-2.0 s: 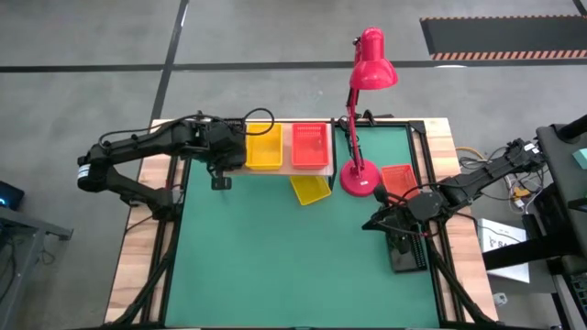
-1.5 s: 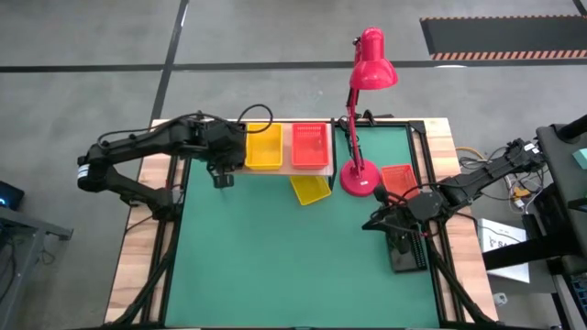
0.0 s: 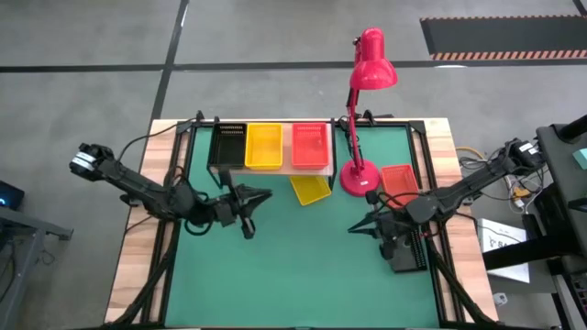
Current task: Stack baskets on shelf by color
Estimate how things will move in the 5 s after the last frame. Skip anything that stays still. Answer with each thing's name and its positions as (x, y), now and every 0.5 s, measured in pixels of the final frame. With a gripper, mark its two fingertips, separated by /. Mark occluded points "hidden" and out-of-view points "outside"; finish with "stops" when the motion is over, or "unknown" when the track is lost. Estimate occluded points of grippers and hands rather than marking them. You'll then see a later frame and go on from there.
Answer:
yellow plastic basket: (309, 183) (309, 183) (309, 183) (309, 183) (310, 184) (312, 186) (309, 196) (288, 202) (274, 181) (270, 162) (267, 145)
robot's left gripper: (272, 191)/(272, 193) (260, 186)/(260, 187) (248, 183)/(249, 184) (236, 177)/(237, 178) (237, 177)/(237, 178) (237, 177)/(238, 178) (237, 177)/(238, 178) (237, 177)/(238, 179) (237, 177)/(238, 178) (234, 174)/(235, 175) (230, 172)/(231, 173)
robot's right gripper: (348, 231)/(348, 231) (326, 224)/(326, 224) (310, 209)/(310, 209) (307, 203)/(308, 197) (312, 203)/(312, 195) (312, 201)/(312, 201) (310, 211)/(310, 211) (292, 225)/(292, 225) (282, 206)/(282, 206) (272, 168)/(272, 168) (270, 152)/(270, 152)

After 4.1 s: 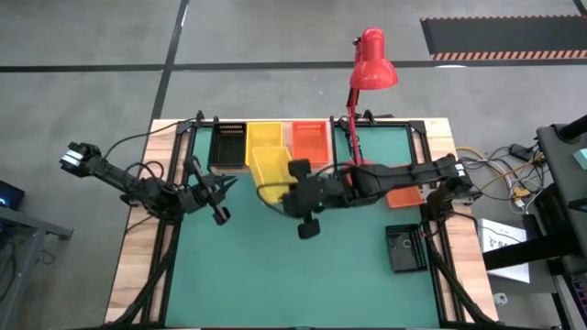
yellow plastic basket: (272, 175) (270, 158) (267, 141) (266, 131) (266, 137) (266, 140) stops
robot's right gripper: (280, 199)/(280, 199) (271, 163)/(271, 163) (268, 151)/(268, 151) (267, 153)/(267, 153) (267, 155)/(268, 150) (260, 150)/(261, 145) (247, 142)/(247, 142) (257, 146)/(257, 146) (306, 205)/(306, 205) (362, 219)/(362, 219) (383, 201)/(383, 201)

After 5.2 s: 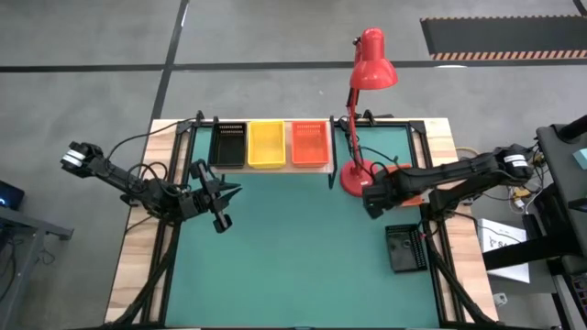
orange-red plastic basket: (401, 186) (401, 185) (401, 183) (392, 179) (364, 195) (350, 215) (353, 233) (352, 249) (348, 256) (347, 256) (344, 260)
robot's left gripper: (241, 186)/(241, 187) (240, 186)/(241, 187) (239, 184)/(239, 186) (247, 188)/(247, 189) (262, 192)/(263, 194) (285, 207)/(285, 208) (316, 230)/(316, 231) (344, 244)/(344, 245) (337, 259)/(334, 271) (336, 266)/(333, 275) (333, 271)/(332, 273)
robot's right gripper: (387, 199)/(388, 198) (388, 197)/(395, 193) (390, 194)/(391, 193) (382, 191)/(382, 190) (365, 208)/(365, 208) (354, 231)/(354, 230) (360, 247)/(360, 247) (366, 260)/(366, 260) (364, 270)/(364, 270) stops

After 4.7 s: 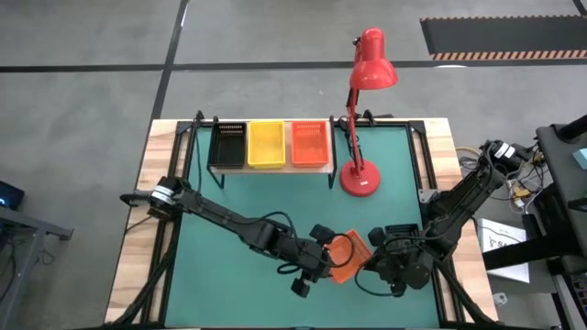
orange-red plastic basket: (347, 256) (342, 263) (338, 270) (336, 272) (335, 273) (333, 280) (333, 280) (333, 279) (330, 275) (327, 259) (323, 211)
robot's left gripper: (335, 267)/(332, 274) (332, 273)/(332, 273) (332, 272)/(332, 272) (330, 277)/(330, 277) (327, 281)/(327, 282) (323, 284)/(318, 291) (315, 287)/(310, 293) (315, 286)/(310, 292) (313, 290)/(313, 291) (318, 282)/(318, 283) (315, 247)/(315, 247)
robot's right gripper: (361, 268)/(361, 268) (361, 268)/(361, 266) (360, 268)/(358, 261) (359, 263)/(358, 259) (359, 263)/(358, 259) (359, 263)/(359, 259) (359, 262)/(358, 259) (359, 262)/(358, 259) (359, 262)/(358, 259) (356, 265)/(356, 264) (366, 255)/(366, 255)

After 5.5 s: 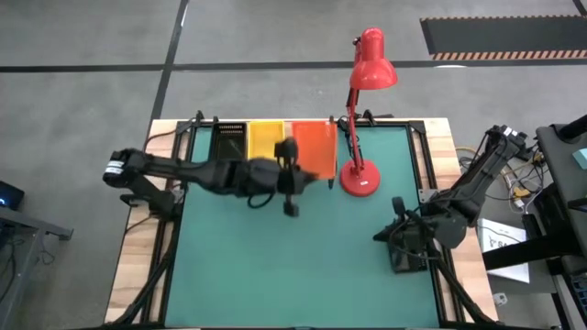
orange-red plastic basket: (315, 150) (312, 134) (310, 137) (310, 137) (308, 140) stops
robot's left gripper: (318, 176)/(318, 176) (317, 151)/(317, 151) (316, 154)/(316, 154) (315, 153)/(315, 153) (315, 151)/(316, 155) (322, 176)/(322, 181) (303, 164)/(303, 168) (300, 163)/(301, 166) (322, 206)/(321, 211) (317, 237)/(316, 241) (317, 234)/(316, 238)
robot's right gripper: (373, 239)/(373, 239) (381, 230)/(381, 230) (381, 229)/(381, 229) (381, 229)/(381, 229) (381, 229)/(381, 229) (381, 229)/(381, 229) (381, 229)/(381, 229) (381, 229)/(381, 229) (381, 229)/(381, 229) (373, 238)/(373, 238) (378, 266)/(378, 266)

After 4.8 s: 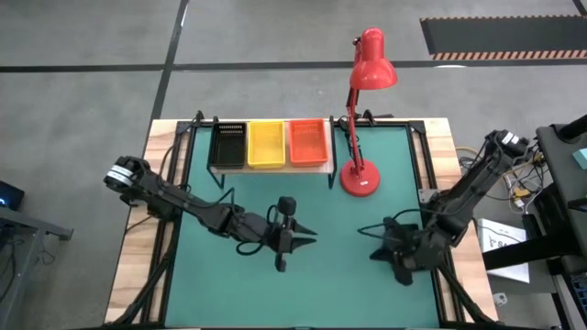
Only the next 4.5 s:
black plastic basket: (405, 247) (405, 247) (405, 247) (407, 247) (393, 242) (367, 234) (336, 227) (318, 222) stops
robot's left gripper: (317, 235)/(316, 239) (317, 234)/(316, 238) (317, 234)/(316, 238) (317, 233)/(316, 237) (317, 232)/(316, 236) (317, 232)/(316, 237) (315, 237)/(314, 241) (304, 238)/(304, 243) (312, 234)/(313, 238) (325, 238)/(326, 242)
robot's right gripper: (370, 258)/(370, 258) (397, 264)/(397, 264) (410, 277)/(409, 272) (415, 281)/(414, 274) (409, 274)/(408, 268) (390, 261)/(390, 261) (336, 247)/(336, 247) (325, 244)/(324, 240) (341, 240)/(340, 233) (348, 231)/(347, 227)

